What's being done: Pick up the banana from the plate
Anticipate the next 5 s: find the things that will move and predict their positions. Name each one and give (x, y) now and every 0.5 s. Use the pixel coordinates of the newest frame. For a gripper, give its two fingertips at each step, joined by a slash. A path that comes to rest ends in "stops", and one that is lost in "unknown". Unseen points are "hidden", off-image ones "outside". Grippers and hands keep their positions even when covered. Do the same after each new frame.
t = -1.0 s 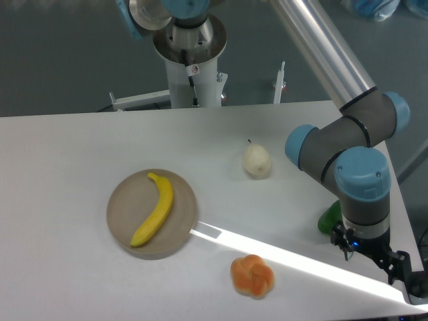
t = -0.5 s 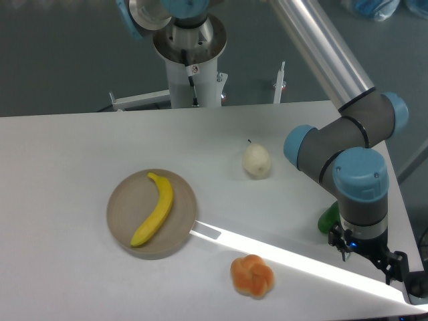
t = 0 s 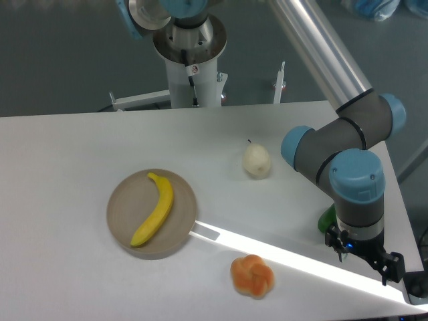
yellow banana: (156, 210) (156, 210) (156, 210) (156, 210) (156, 210) (156, 210) (156, 210) (153, 212) (151, 211) (165, 209) (217, 199)
gripper: (386, 283)/(346, 260) (376, 273)/(335, 253) (322, 237)/(281, 226) (243, 208)/(204, 201) (192, 202)/(157, 193) (175, 210)/(142, 200) (174, 212)/(142, 202) (166, 212)/(148, 206) (163, 212)/(150, 208) (167, 211)/(157, 208) (230, 199)/(219, 195)

